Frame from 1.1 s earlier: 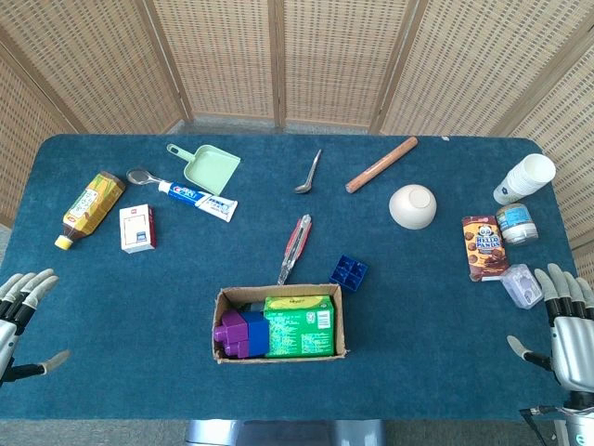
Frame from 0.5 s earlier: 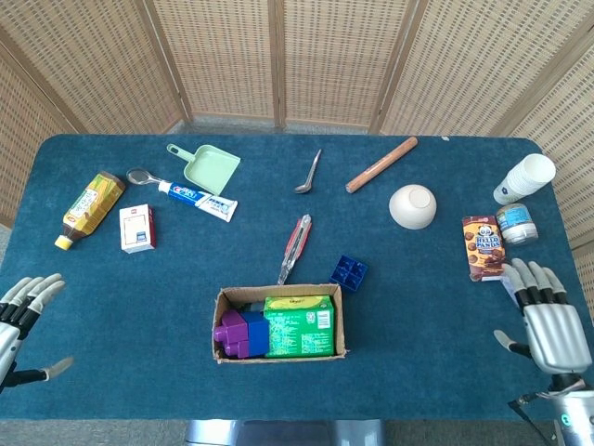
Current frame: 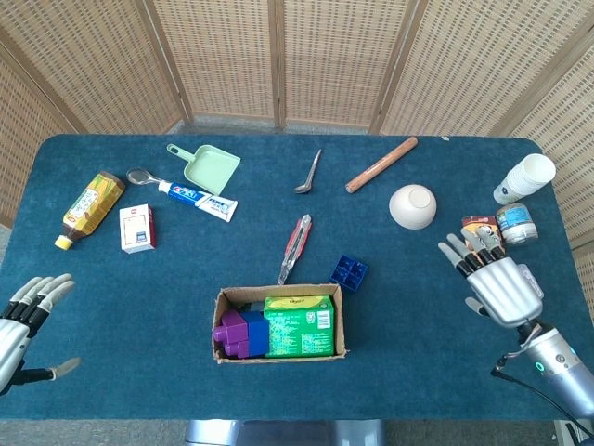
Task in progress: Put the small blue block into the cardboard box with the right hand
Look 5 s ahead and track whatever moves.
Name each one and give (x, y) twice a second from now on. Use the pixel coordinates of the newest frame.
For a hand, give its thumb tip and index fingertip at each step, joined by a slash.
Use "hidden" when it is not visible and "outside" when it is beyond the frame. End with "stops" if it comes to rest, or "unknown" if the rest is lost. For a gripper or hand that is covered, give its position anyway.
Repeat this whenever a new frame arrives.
small blue block: (348, 273) (348, 273) (348, 273) (348, 273) (348, 273) (348, 273) (348, 273) (348, 273) hidden hidden (374, 258)
left robot hand: (80, 361)/(74, 283) (85, 363)/(83, 286) (87, 361)/(86, 284) (89, 357)/(88, 280) (89, 354)/(88, 277) (87, 353)/(86, 277) (84, 354)/(82, 277) stops
right robot hand: (466, 300)/(439, 244) (448, 292)/(410, 249) (424, 288)/(376, 258) (398, 281)/(361, 262) (383, 281)/(353, 268) (369, 283)/(340, 270) (355, 283)/(326, 270) (348, 283)/(320, 271) (349, 286)/(322, 279) (355, 284)/(338, 279) (374, 276)/(356, 278)

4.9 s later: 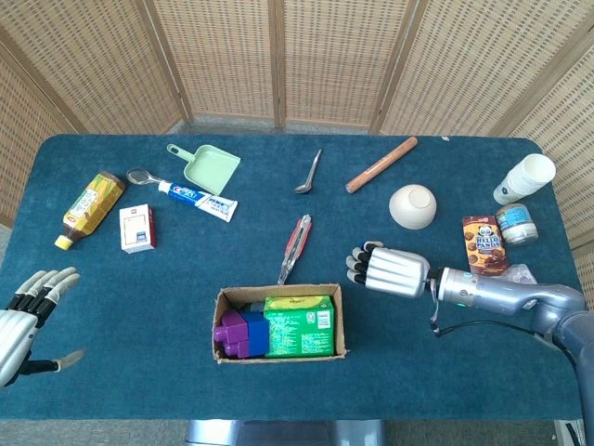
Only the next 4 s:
small blue block: (370, 259) (388, 253) (378, 272) (343, 286) (316, 306) (309, 302) stops
left robot hand: (84, 352)/(80, 275) (84, 350)/(82, 273) (85, 348)/(83, 272) (84, 347)/(79, 270) (84, 347)/(80, 271) (82, 348)/(78, 271) (79, 349)/(73, 272) (77, 350)/(71, 272) (75, 350)/(67, 273)
right robot hand: (369, 277)/(352, 278) (390, 274)/(372, 277) (382, 293)/(364, 298) (347, 308)/(327, 314) (318, 327)/(300, 334) (308, 330)/(275, 328) (316, 321)/(279, 315) (366, 273)/(330, 257) (436, 215)/(407, 183)

